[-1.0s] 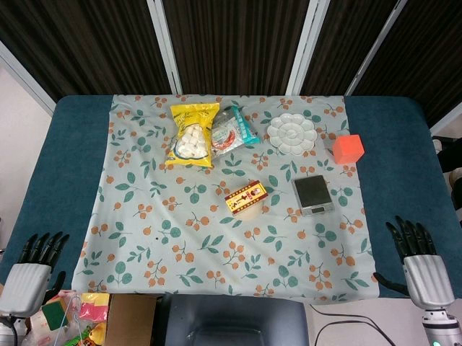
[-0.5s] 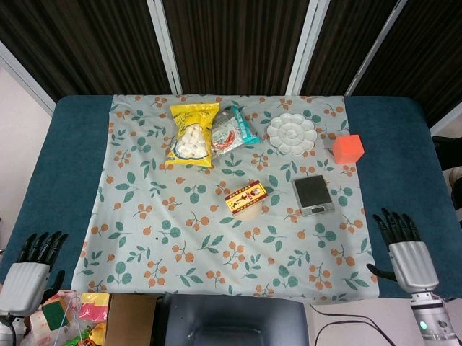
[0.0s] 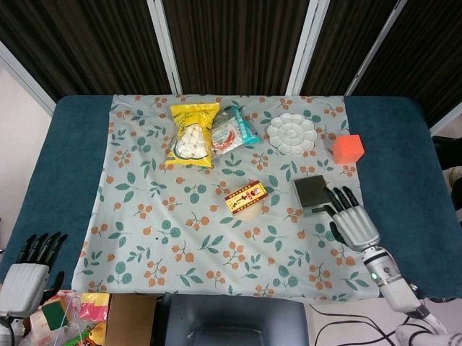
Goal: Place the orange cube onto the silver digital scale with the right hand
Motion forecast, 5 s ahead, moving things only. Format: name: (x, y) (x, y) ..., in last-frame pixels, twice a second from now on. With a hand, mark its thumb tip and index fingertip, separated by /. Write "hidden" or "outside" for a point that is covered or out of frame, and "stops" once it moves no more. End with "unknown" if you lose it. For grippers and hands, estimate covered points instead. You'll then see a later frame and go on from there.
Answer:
left hand: (62, 272)/(67, 235) (61, 272)/(65, 235) (61, 272)/(65, 235) (61, 273)/(66, 236) (61, 273)/(66, 236) (61, 273)/(66, 236) (61, 273)/(65, 236) (58, 272)/(62, 234) (51, 268)/(54, 232) (43, 265)/(44, 229) (43, 266)/(44, 229)
right hand: (313, 210)/(326, 188) (312, 207)/(310, 188) (309, 209)/(308, 190) (306, 210)/(304, 193) (306, 210)/(305, 193) (314, 211)/(311, 190) (339, 204)/(337, 171) (362, 181)/(370, 136) (349, 172)/(356, 130) (336, 174)/(341, 134) (342, 167)/(348, 134)

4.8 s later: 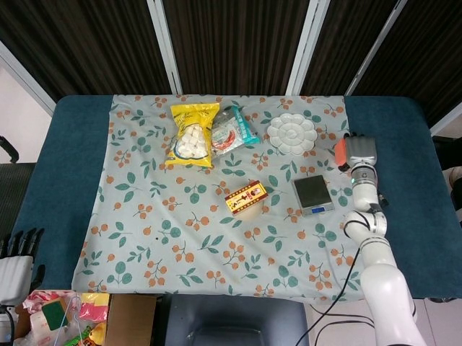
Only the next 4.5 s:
orange cube: (349, 151) (351, 152) (352, 143) (329, 151) (331, 170) (332, 184) (318, 188) (312, 187) stops
right hand: (340, 169)/(346, 134) (344, 164)/(352, 133) (346, 155)/(354, 124) (327, 164)/(329, 135) (332, 183)/(330, 153) (334, 196)/(329, 166) (322, 200)/(314, 168) (322, 200)/(311, 159) (346, 218)/(345, 171) (373, 247)/(383, 196)

